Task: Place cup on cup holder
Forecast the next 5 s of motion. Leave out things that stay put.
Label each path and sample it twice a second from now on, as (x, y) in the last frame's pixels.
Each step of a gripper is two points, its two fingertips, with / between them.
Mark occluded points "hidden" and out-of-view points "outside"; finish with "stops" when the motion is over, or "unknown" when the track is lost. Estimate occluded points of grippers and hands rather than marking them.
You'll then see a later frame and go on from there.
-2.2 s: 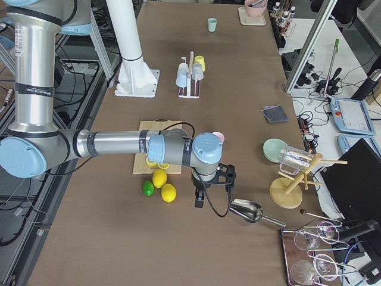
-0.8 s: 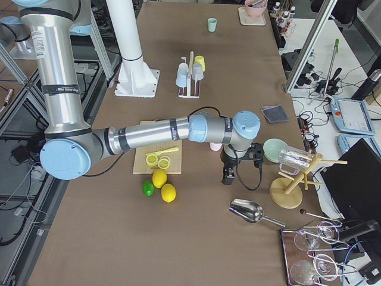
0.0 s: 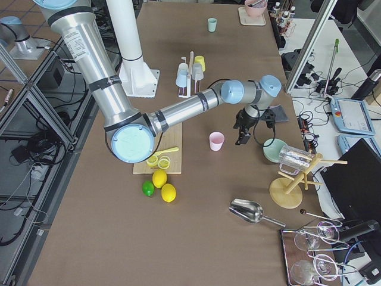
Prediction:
robot's left gripper: outside outside outside/(217, 0) (226, 1)/(219, 9) (227, 8)/(218, 15) (224, 17)/(214, 22) (222, 20)/(211, 20) (219, 24)/(209, 22) (216, 25)/(206, 24) (215, 25)/(204, 23) (213, 28)/(203, 26)
robot's right gripper: (235, 129)/(237, 144) (233, 123)/(237, 136) (225, 127)/(231, 139) (226, 126)/(234, 137) (227, 128)/(236, 138) (225, 129)/(233, 140) (221, 132)/(230, 142) (219, 133)/(228, 144) (217, 134)/(226, 145) (216, 133)/(225, 145) (213, 135)/(222, 146)

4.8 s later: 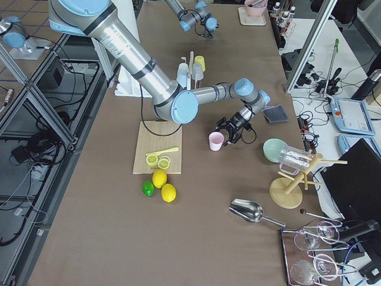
pink cup: (217, 141) (217, 141) (216, 141) (216, 141) (215, 141) (215, 141) (215, 140) (214, 137) (217, 132) (220, 130) (223, 130)
mint green cup: (212, 24) (212, 24) (212, 24) (212, 24) (212, 24) (212, 24) (211, 23) (211, 23) (213, 22) (214, 20) (217, 17)
robot's left gripper: (214, 26)/(204, 24) (212, 29)/(202, 26) (214, 27)/(204, 25) (216, 27)/(206, 25) (216, 27)/(206, 25) (215, 26)/(205, 24) (215, 25)/(205, 23) (215, 24)/(205, 22) (215, 23)/(207, 21) (219, 18)/(212, 16) (223, 13)/(215, 12)
robot's right gripper: (214, 134)/(223, 145) (212, 135)/(221, 146) (209, 136)/(219, 147) (209, 137)/(219, 148) (208, 138)/(218, 148) (208, 139)/(218, 149) (208, 139)/(217, 148) (209, 136)/(216, 144) (211, 132)/(219, 139) (217, 129)/(225, 136) (223, 127)/(230, 134)

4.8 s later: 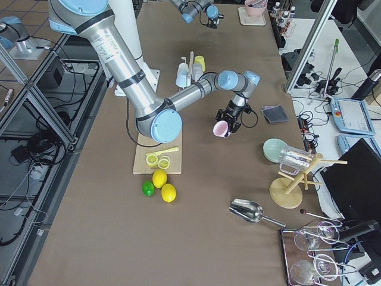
pink cup: (221, 129) (226, 130) (230, 130) (235, 121) (240, 112) (244, 103) (244, 95) (238, 81) (230, 71) (219, 66) (209, 63)
mint green cup: (215, 19) (220, 14) (224, 9) (226, 11) (229, 13) (227, 16) (217, 22) (204, 26) (193, 32) (187, 41) (187, 44)
robot's left gripper: (221, 15)/(214, 14) (225, 8)/(217, 8) (230, 5)/(222, 7) (237, 6)/(230, 10) (236, 14)/(229, 18) (233, 18)/(225, 24) (217, 25)/(208, 29) (205, 27)/(195, 29) (197, 38)/(187, 39) (192, 45)/(182, 46) (192, 50)/(182, 50)
robot's right gripper: (221, 127)/(228, 134) (226, 127)/(232, 135) (230, 127)/(236, 136) (236, 119)/(241, 127) (240, 108)/(247, 116) (241, 101)/(250, 108) (238, 90)/(248, 96) (233, 77)/(243, 82) (224, 67)/(234, 72) (215, 62)/(224, 67) (203, 61)/(212, 65)

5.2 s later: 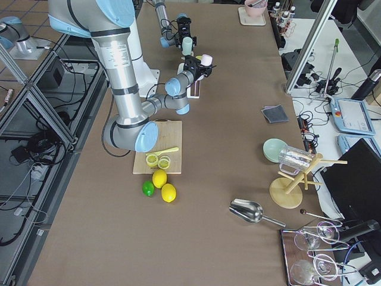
pink cup: (205, 63) (203, 63) (201, 63) (201, 63) (200, 64) (199, 65) (199, 70) (199, 76) (198, 80) stops
mint green cup: (187, 46) (186, 47) (185, 47) (184, 48) (184, 49) (184, 50) (184, 55) (184, 60) (184, 63) stops
robot's left gripper: (192, 50)/(182, 51) (191, 50)/(181, 51) (190, 51)/(180, 52) (189, 52)/(179, 53) (189, 53)/(179, 55) (190, 53)/(178, 55) (191, 52)/(177, 54) (191, 52)/(178, 54) (198, 45)/(184, 48) (216, 40)/(203, 45) (225, 39)/(214, 46)
robot's right gripper: (203, 61)/(212, 65) (203, 60)/(212, 64) (200, 61)/(209, 65) (198, 62)/(206, 66) (198, 63)/(207, 67) (199, 63)/(207, 67) (199, 62)/(207, 67) (198, 62)/(207, 67) (196, 61)/(208, 67) (191, 66)/(204, 72) (191, 95)/(203, 103)

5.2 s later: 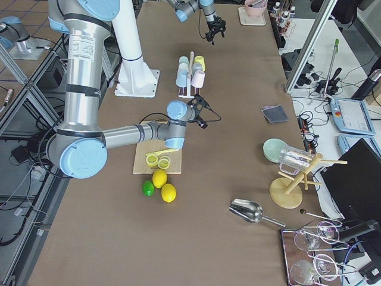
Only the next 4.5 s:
robot's left gripper: (223, 38)/(213, 45) (222, 31)/(214, 38) (218, 11)/(214, 18) outside stops
robot's right gripper: (195, 112)/(205, 122) (205, 150)/(207, 167) (196, 176)/(192, 194) (191, 191)/(187, 210) (205, 193)/(201, 214) (206, 194)/(201, 216) (203, 196)/(198, 218) (202, 197)/(196, 218) (202, 197)/(197, 219) (203, 200)/(199, 222)

